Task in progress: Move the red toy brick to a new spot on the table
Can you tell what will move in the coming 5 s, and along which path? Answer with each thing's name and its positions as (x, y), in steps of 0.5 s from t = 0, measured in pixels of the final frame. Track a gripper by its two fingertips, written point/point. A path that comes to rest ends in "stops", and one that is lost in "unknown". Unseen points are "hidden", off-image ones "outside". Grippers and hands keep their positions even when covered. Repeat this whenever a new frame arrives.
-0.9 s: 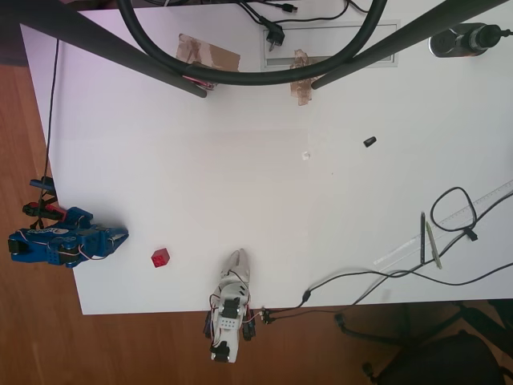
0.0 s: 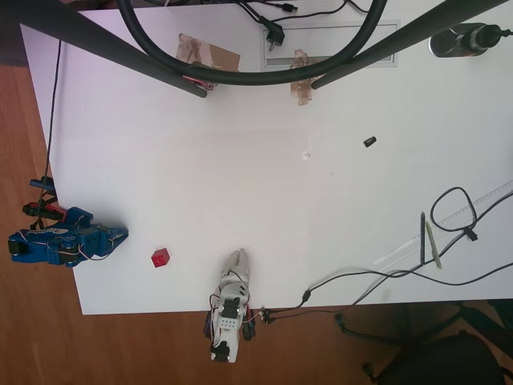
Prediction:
red toy brick: (160, 257) (160, 257) (160, 257) (160, 257) (160, 257) (160, 257) (161, 256) (170, 254) (185, 247) (192, 230) (197, 215)
black USB cable: (284, 6) (284, 6) (284, 6) (284, 6) (284, 6) (289, 4) (280, 14) (272, 13) stops
gripper: (130, 232)/(130, 232) (130, 232)/(130, 232) (133, 234)/(133, 234) (146, 247)/(147, 242) (164, 274)/(168, 251) (160, 273)/(164, 247) (162, 265)/(165, 248) (171, 266)/(173, 255) (193, 252)/(193, 241) (199, 237)/(200, 227) (204, 214)/(206, 206)

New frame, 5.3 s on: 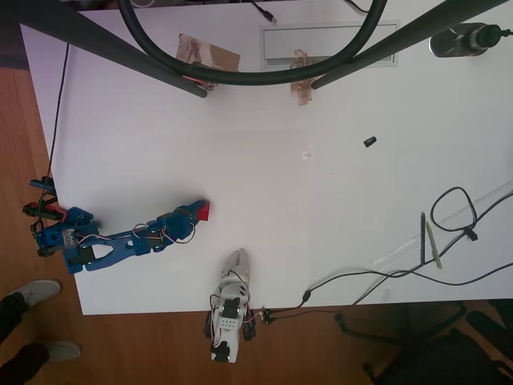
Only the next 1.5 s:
gripper: (207, 213)/(211, 205) (207, 214)/(213, 202) (205, 225)/(215, 212) (170, 252)/(171, 251)

